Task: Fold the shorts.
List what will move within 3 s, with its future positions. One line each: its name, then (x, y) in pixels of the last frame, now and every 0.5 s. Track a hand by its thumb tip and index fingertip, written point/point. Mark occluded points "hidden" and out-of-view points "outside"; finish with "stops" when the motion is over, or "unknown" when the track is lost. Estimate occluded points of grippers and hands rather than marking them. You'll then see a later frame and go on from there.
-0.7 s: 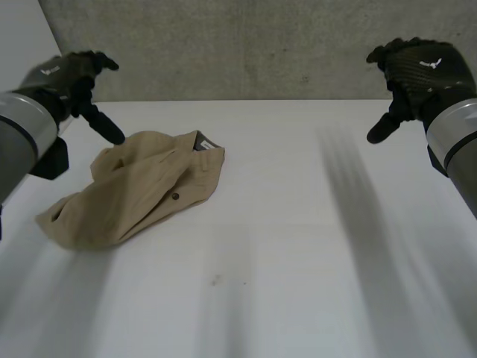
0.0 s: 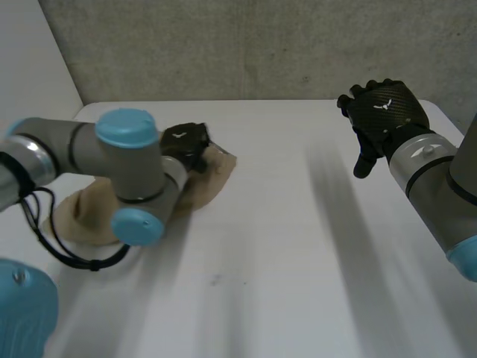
khaki shorts: (140, 190) (214, 225) (213, 224) (211, 223) (210, 219) (213, 212) (225, 228)
left black-gloved robot hand: (203, 169)/(209, 141) (275, 231)/(294, 167) (216, 280)/(233, 225) (157, 330)/(173, 283) (144, 336)/(159, 282) (139, 278)/(146, 248) (110, 224)/(113, 206)
right black-gloved robot hand: (359, 175)/(340, 104) (386, 162)/(370, 91) (357, 198)/(338, 151) (328, 234)/(306, 210) (317, 214)/(307, 198) (314, 211)/(308, 195) (374, 260)/(354, 244)

